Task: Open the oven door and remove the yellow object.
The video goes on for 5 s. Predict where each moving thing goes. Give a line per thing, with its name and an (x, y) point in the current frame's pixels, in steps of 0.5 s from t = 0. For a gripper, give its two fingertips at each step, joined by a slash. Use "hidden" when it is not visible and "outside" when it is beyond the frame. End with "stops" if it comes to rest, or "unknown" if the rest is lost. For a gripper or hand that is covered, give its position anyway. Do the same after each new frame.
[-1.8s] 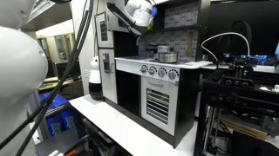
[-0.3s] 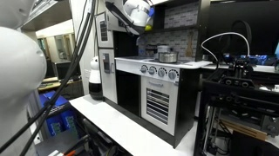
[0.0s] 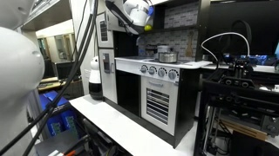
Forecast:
robot gripper: (138, 24)/(148, 22) (138, 23)/(148, 22) (139, 24)/(149, 23) (139, 25)/(149, 25) (139, 26)/(149, 27) (139, 27)/(149, 28) stops

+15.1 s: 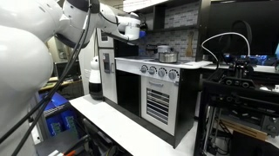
yellow ball-shaped toy fruit: (145, 26) (143, 26) (142, 26) (141, 25) (140, 25) (139, 25) (138, 25) (137, 26) (135, 26) (133, 24) (130, 22)
robot gripper: (141, 26)/(148, 27) (140, 26)/(146, 27) (139, 25)/(145, 26) (138, 25)/(144, 26) (137, 25)/(143, 25) (136, 25)/(143, 25) (135, 25)/(142, 25) (133, 26)/(141, 26) (131, 26)/(139, 26) (129, 24)/(137, 24) (126, 22)/(134, 22)

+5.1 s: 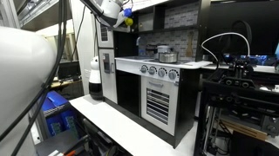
yellow ball-shaped toy fruit: (129, 22) (125, 19) (123, 16) (119, 13) (117, 11) (124, 9) (131, 7) (133, 7) (135, 8) (138, 9) (150, 8)
robot gripper: (125, 22)/(133, 21) (121, 20)/(130, 19) (118, 16)/(128, 15) (114, 14)/(124, 12) (112, 12)/(123, 10) (119, 10)/(130, 8) (125, 8)/(137, 5) (128, 8)/(140, 6) (129, 9)/(142, 7) (132, 9)/(144, 8) (144, 8)/(156, 7)

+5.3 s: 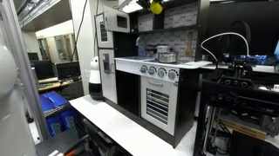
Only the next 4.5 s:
yellow ball-shaped toy fruit: (156, 7) (162, 9) (167, 10) (172, 12) (177, 14) (180, 16) (182, 18) (184, 20) stops
robot gripper: (150, 7)/(162, 6) (156, 9)/(168, 8) (162, 10)/(173, 9) (167, 12)/(178, 11) (172, 14)/(182, 13) (176, 16)/(186, 15) (178, 18)/(188, 18) (179, 20)/(189, 20) stops

